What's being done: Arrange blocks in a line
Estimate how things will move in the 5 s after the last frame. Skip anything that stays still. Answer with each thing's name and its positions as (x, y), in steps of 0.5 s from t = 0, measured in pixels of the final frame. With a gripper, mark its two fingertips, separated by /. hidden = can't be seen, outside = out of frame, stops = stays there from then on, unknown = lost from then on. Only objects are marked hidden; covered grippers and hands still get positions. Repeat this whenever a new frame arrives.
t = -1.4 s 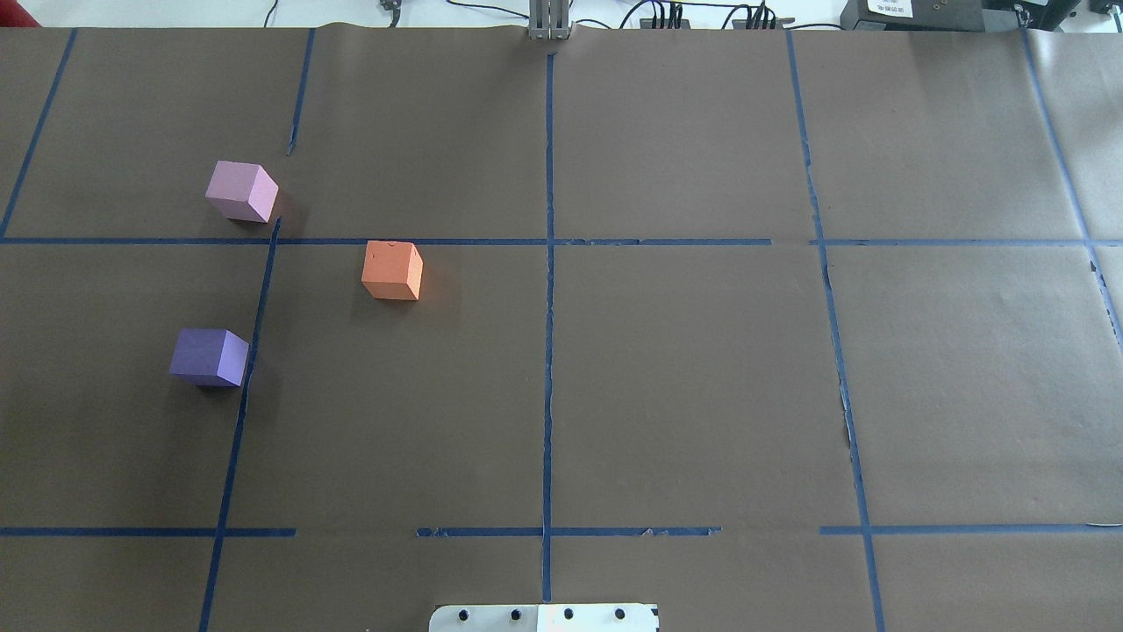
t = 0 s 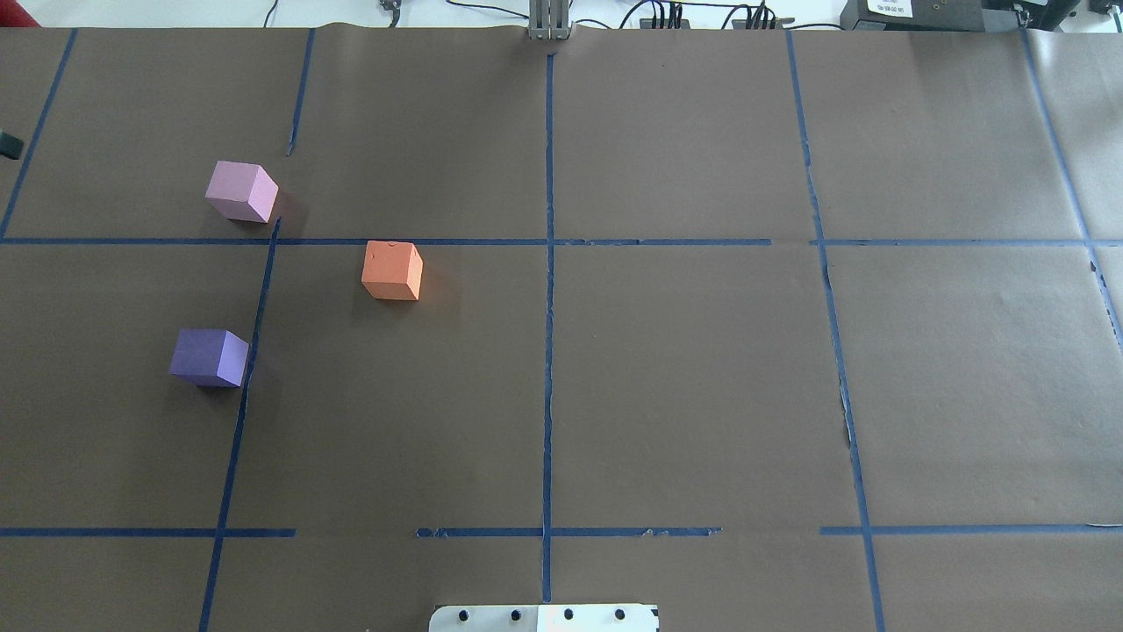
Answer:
orange block: (391, 270) (391, 270) (391, 270) (391, 270) (391, 270) (373, 267) (326, 258) (282, 253) (245, 260) (221, 266) (220, 268)
black robot gripper: outside outside (318, 224)/(391, 215) (348, 256)/(421, 250) (355, 273)/(425, 268) (339, 276)/(406, 273) (291, 265)/(355, 265) (245, 257)/(307, 261) (208, 262)/(269, 268) (158, 251)/(218, 258) (82, 211)/(146, 219)

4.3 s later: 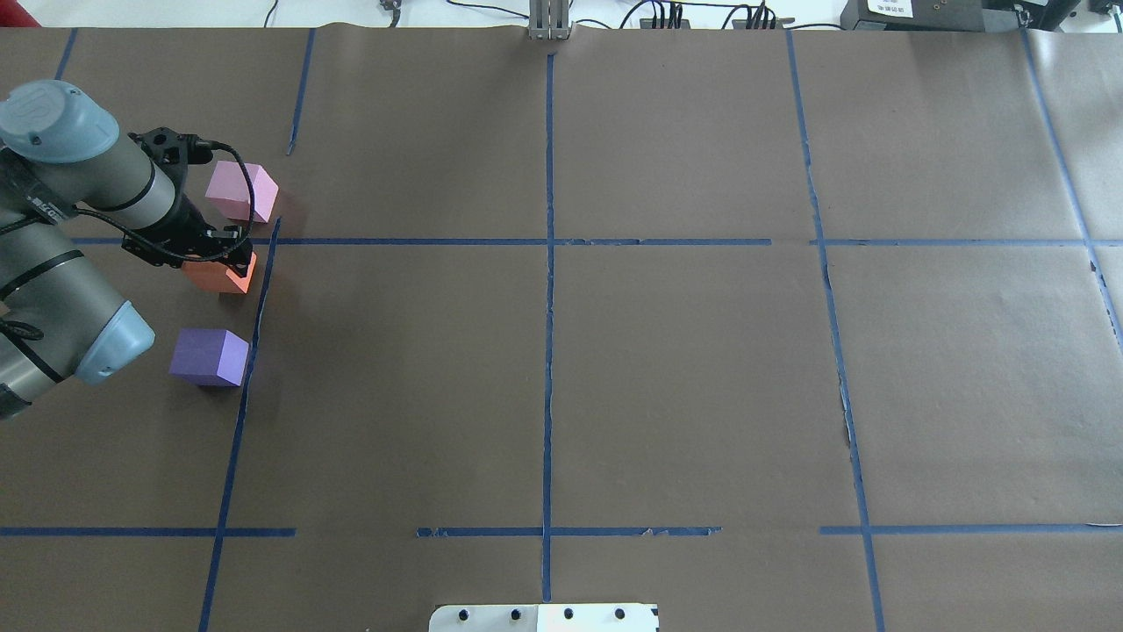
black robot gripper: (184, 265)/(244, 272) (109, 225)/(171, 232) (33, 186)/(98, 193) outside outside outside outside outside outside outside outside

